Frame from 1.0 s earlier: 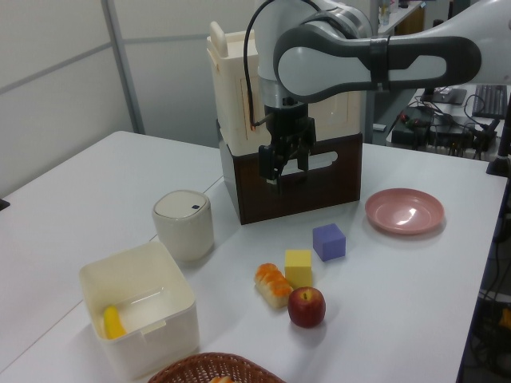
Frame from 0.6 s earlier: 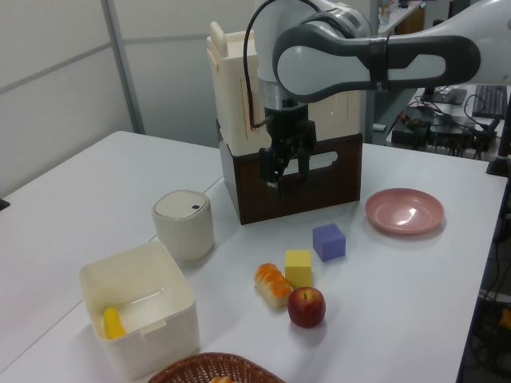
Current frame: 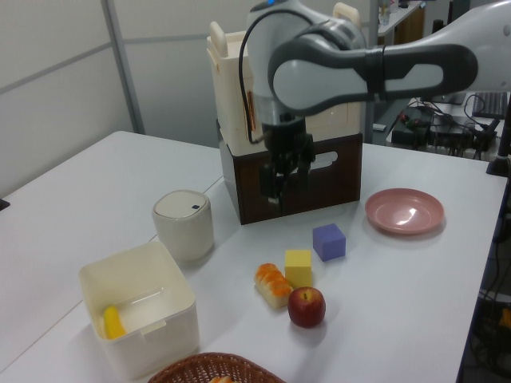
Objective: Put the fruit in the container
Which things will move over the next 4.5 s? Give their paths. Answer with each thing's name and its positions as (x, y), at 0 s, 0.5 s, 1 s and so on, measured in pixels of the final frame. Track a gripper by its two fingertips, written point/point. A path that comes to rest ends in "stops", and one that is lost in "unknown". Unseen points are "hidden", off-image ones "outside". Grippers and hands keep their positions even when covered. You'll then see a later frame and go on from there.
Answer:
red apple: (307, 307) (307, 307) (307, 307) (307, 307) (294, 294) (253, 252) (190, 247) (159, 272) (168, 309) (172, 319)
gripper: (303, 187)/(279, 209) (309, 224)/(289, 248) (307, 268)/(289, 294) (312, 291)/(295, 318) (313, 295)/(300, 319) (267, 247)/(250, 270) (202, 234)/(181, 256) (168, 256)/(146, 278) (169, 255)/(144, 280) (203, 237)/(179, 261)

